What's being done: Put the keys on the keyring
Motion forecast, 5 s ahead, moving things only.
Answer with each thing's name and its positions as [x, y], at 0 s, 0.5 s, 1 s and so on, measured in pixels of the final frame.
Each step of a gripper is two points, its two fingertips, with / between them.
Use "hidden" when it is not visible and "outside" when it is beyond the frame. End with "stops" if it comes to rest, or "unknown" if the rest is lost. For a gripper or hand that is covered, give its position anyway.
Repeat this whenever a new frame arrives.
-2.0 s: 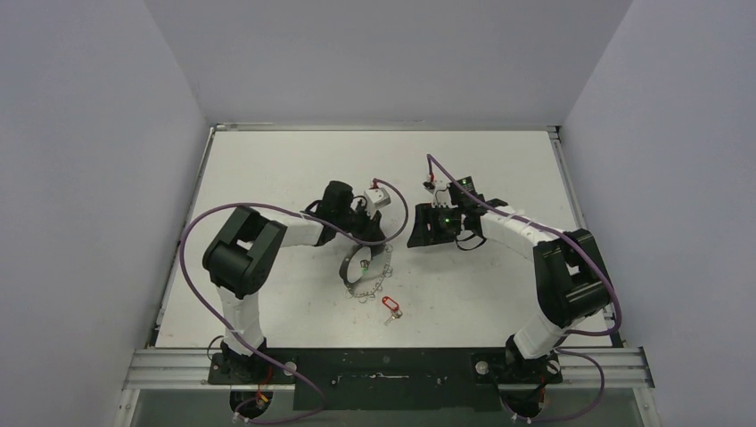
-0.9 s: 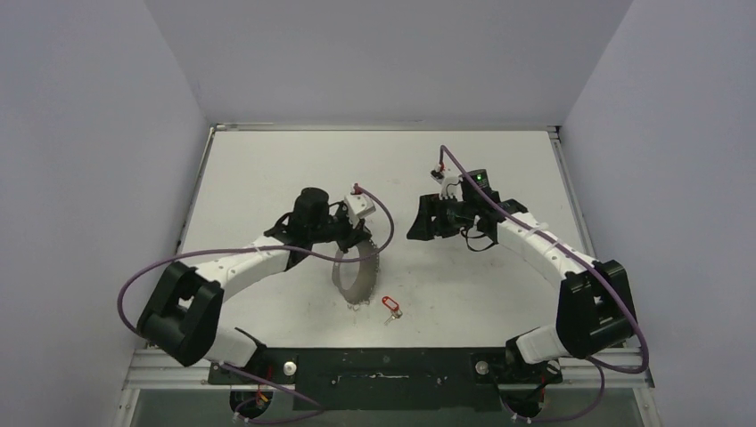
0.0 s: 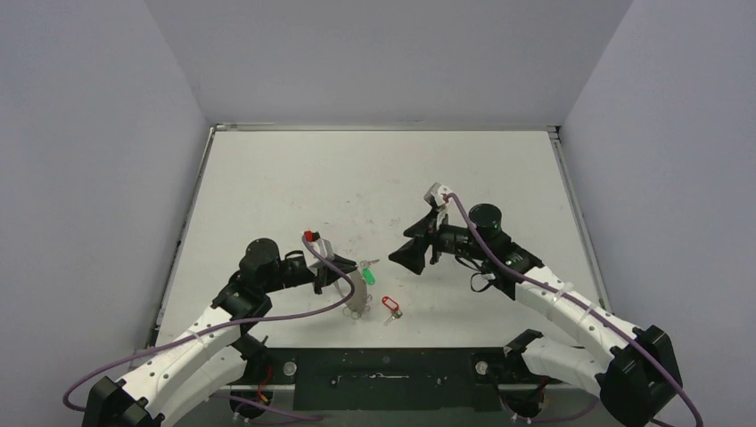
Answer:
large metal keyring: [354, 289] [354, 291] [356, 291] [356, 291] [356, 291] [356, 291] [356, 291] [356, 291] [353, 292] [342, 294] [334, 294]
robot's left gripper: [356, 263]/[357, 266] [356, 266]/[357, 269] [358, 269]/[358, 272] [358, 271]/[359, 273] [358, 270]/[358, 273] [349, 264]/[354, 280] [349, 272]/[352, 284] [355, 273]/[356, 278] [354, 274]/[354, 276] [339, 278]/[339, 280] [330, 280]/[331, 282]
robot's right gripper: [389, 256]/[403, 233] [370, 278]/[372, 259] [362, 280]/[362, 269] [358, 279]/[358, 270] [357, 278]/[357, 275] [356, 278]/[356, 275] [357, 277]/[356, 275] [357, 278]/[357, 275] [362, 283]/[367, 243] [373, 270]/[386, 231] [378, 246]/[405, 225]

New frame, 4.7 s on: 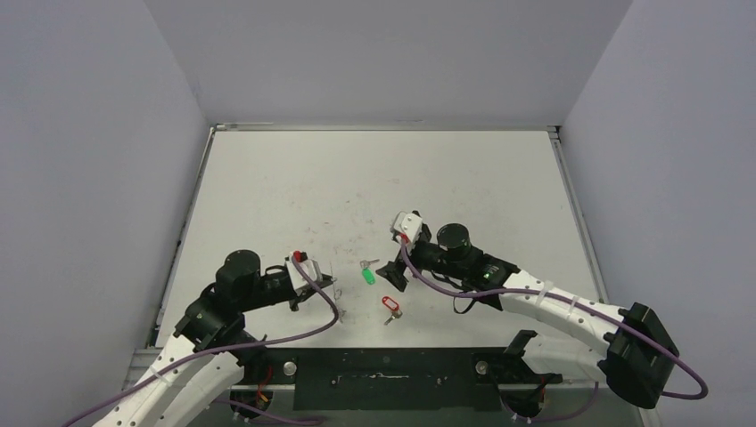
key with green tag: [369, 271] [369, 271] [369, 271] [369, 271] [369, 268] [371, 265] [374, 273] [377, 285] stops
robot's right gripper: [376, 270]/[393, 235] [375, 247]/[403, 237] [362, 259]/[379, 255] [365, 265]/[371, 264] [364, 263]/[366, 263] [366, 256]/[368, 256] [373, 252]/[374, 251] [383, 255]/[390, 250] [385, 275]/[394, 271] [384, 293]/[389, 291] [373, 271]/[386, 266]

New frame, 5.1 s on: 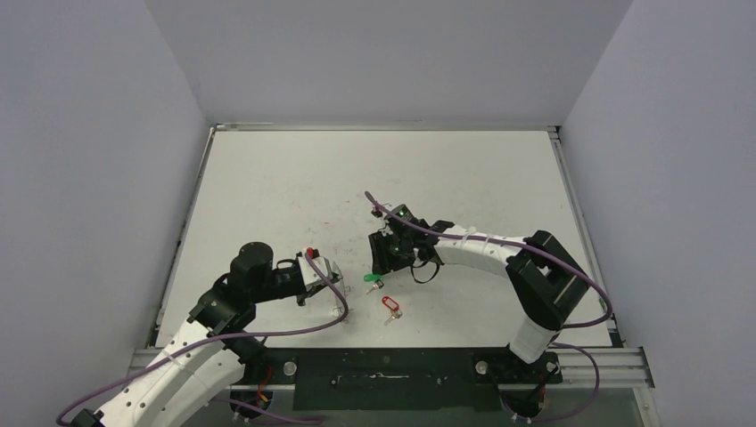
large metal keyring: [338, 291] [338, 291] [338, 291] [338, 291] [338, 291] [338, 291] [339, 291] [341, 292] [354, 288] stops
robot's left gripper: [338, 277]/[339, 279] [338, 276]/[339, 279] [338, 277]/[339, 279] [338, 276]/[339, 279] [338, 276]/[339, 279] [338, 276]/[339, 279] [340, 279]/[340, 281] [342, 281]/[342, 284] [347, 275]/[348, 277] [355, 272]/[356, 274] [362, 269]/[363, 272]
robot's right gripper: [375, 271]/[387, 267] [383, 278]/[392, 276] [377, 275]/[382, 274] [378, 276]/[384, 276] [380, 277]/[385, 277] [379, 278]/[381, 277] [384, 266]/[385, 266] [372, 269]/[373, 267] stops

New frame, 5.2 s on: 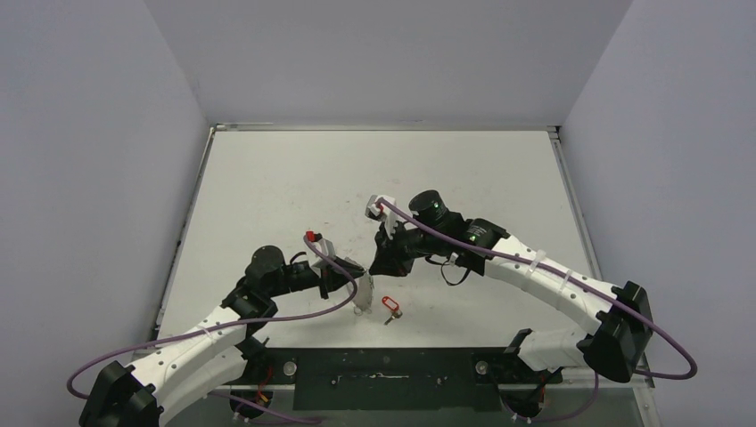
key with green tag: [371, 281] [373, 278] [373, 276] [372, 275] [374, 276] [381, 279] [382, 277] [382, 277] [384, 275] [392, 269] [376, 273]
robot's right gripper: [370, 271]/[370, 269] [372, 268]/[373, 266] [373, 267]/[374, 264] [369, 265]/[370, 263] [370, 263]/[372, 259] [373, 263]/[379, 252] [391, 254]/[403, 244] [387, 273]/[398, 268] [386, 273]/[388, 272] [391, 268]/[392, 267] [378, 255]/[379, 253]

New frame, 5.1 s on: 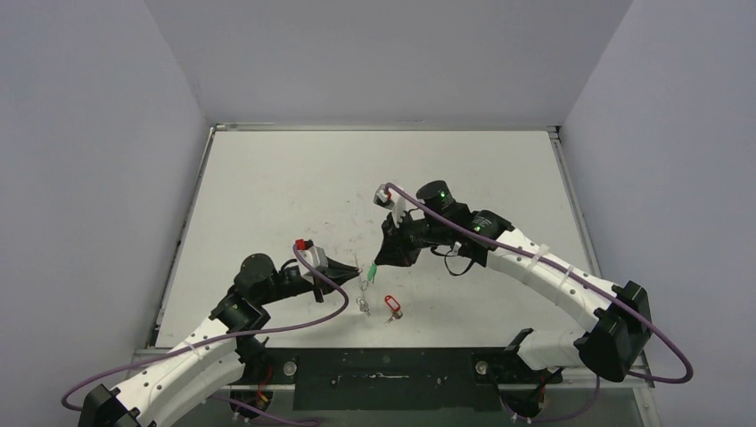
robot's right gripper: [376, 260]/[377, 259] [377, 268]/[377, 266] [366, 271]/[367, 269] [360, 266]/[361, 264] [361, 265]/[362, 263] [366, 264]/[367, 262] [366, 265]/[368, 262] [369, 271]/[379, 252] [376, 282]/[378, 260] [363, 278]/[363, 270] [364, 277]/[364, 274]

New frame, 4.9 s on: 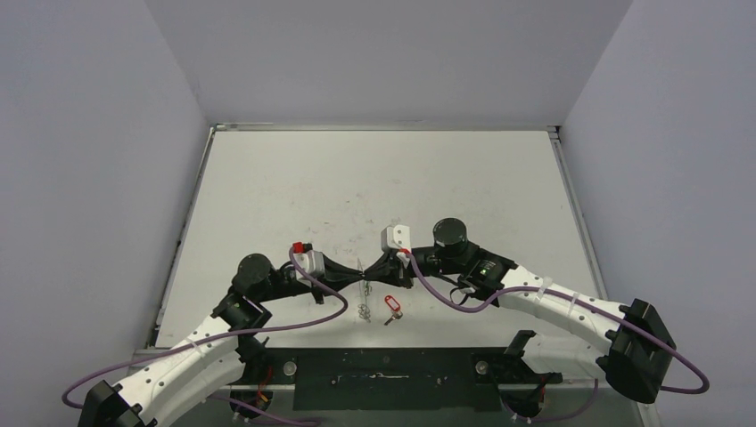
large metal keyring: [363, 289] [376, 286] [382, 282] [385, 280] [385, 281] [385, 281] [381, 283] stops
key with green tag: [367, 284] [381, 283] [386, 280] [389, 277] [389, 279] [387, 280] stops
robot's left gripper: [363, 273]/[363, 276] [359, 266]/[362, 278] [368, 263]/[371, 278] [378, 262]/[381, 275] [383, 266]/[384, 271] [381, 268]/[382, 270] [379, 270]/[380, 273] stops
robot's right gripper: [364, 277]/[363, 274] [376, 277]/[376, 274] [387, 268]/[387, 266] [386, 271]/[386, 269] [385, 273]/[385, 270] [383, 276]/[385, 261] [393, 266]/[395, 245] [387, 271]/[387, 253] [382, 274]/[382, 255] [381, 273]/[381, 270] [380, 274]/[380, 272]

